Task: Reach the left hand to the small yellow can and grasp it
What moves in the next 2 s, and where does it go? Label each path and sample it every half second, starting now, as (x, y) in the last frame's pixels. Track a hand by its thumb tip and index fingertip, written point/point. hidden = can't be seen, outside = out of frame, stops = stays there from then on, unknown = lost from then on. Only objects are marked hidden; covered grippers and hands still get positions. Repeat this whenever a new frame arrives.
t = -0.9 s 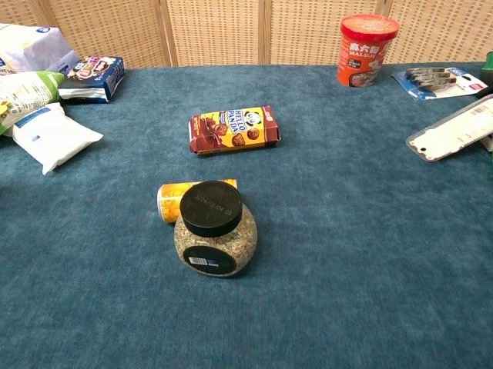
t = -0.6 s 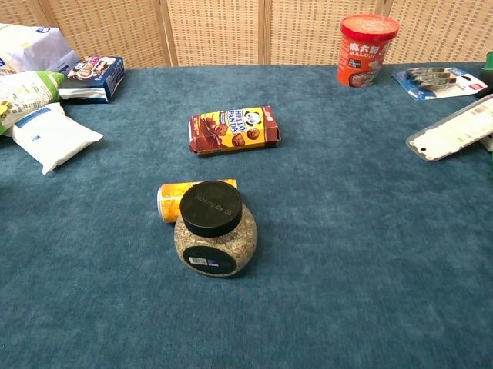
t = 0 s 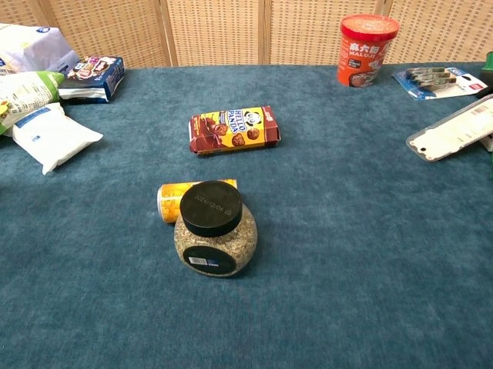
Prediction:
small yellow can: (198, 201) (198, 201) (198, 201) (201, 200) (194, 184)
left robot hand: outside (83, 221)/(129, 141) (154, 224)/(193, 155) (190, 224)/(223, 157) (189, 206)/(214, 165)

